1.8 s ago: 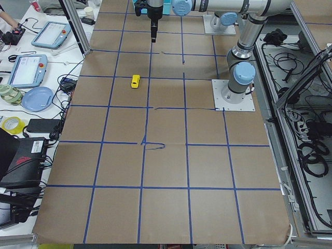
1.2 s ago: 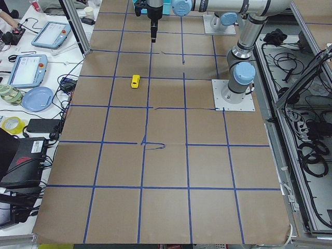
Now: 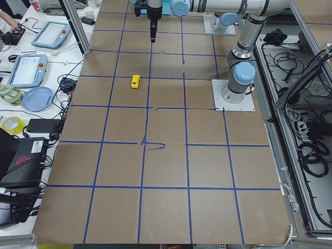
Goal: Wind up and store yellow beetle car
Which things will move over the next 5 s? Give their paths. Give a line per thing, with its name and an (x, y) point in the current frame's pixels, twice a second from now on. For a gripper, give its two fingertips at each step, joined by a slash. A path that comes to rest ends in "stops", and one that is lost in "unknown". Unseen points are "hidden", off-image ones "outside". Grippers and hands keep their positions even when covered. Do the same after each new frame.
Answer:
robot's left gripper: (153, 43)/(154, 33) (153, 43)/(154, 33) (153, 43)/(154, 32) (153, 42)/(154, 32) (153, 42)/(154, 32) (153, 42)/(154, 32) (153, 42)/(154, 32) (148, 48)/(154, 38) (137, 59)/(147, 52) (131, 66)/(144, 63) (129, 73)/(142, 73)

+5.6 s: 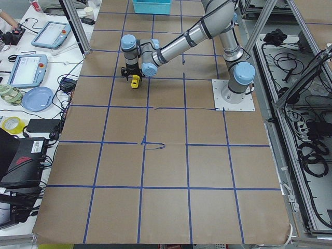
yellow toy beetle car: (135, 81) (135, 81) (135, 81) (135, 81) (135, 83) (135, 85) (134, 86) (134, 90) (134, 96) (134, 101) (136, 82)
robot's left gripper: (129, 80)/(141, 80) (129, 82)/(141, 81) (130, 79)/(142, 79) (131, 79)/(142, 79) (131, 79)/(142, 79) (134, 80)/(140, 80) (133, 84)/(139, 84) (132, 89)/(138, 89) (132, 96)/(139, 96) (132, 101)/(139, 101) (130, 101)/(141, 101)

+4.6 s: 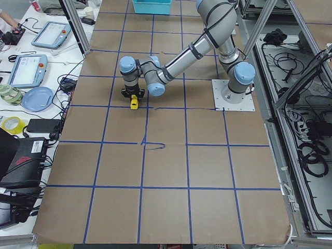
yellow toy beetle car: (134, 102) (137, 78) (139, 53) (141, 28) (142, 19) hidden hidden hidden hidden (142, 17) (142, 17)
robot's left gripper: (132, 101)/(139, 101) (130, 101)/(141, 101) (129, 99)/(141, 99) (129, 93)/(141, 93) (131, 84)/(143, 83) (135, 71)/(147, 68) (142, 56)/(153, 51) (149, 46)/(156, 38) (155, 42)/(157, 33) (156, 44)/(156, 34) (155, 44)/(154, 34)
robot's right gripper: outside outside outside outside outside outside outside outside outside outside (156, 0)/outside

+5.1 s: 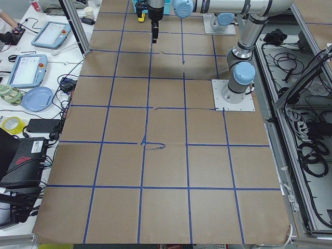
robot's left gripper: (154, 43)/(154, 34) (154, 43)/(153, 33) (153, 43)/(152, 33) (149, 42)/(149, 31) (150, 40)/(150, 30) (152, 36)/(152, 26) (153, 38)/(153, 27) stops
robot's right gripper: (155, 1)/outside (151, 5)/(141, 3) (146, 10)/(136, 10) (146, 15)/(136, 15) (146, 16)/(138, 17) (144, 15)/(139, 15) (143, 8)/(138, 8) outside outside (156, 3)/(151, 3) (156, 4)/(152, 5)

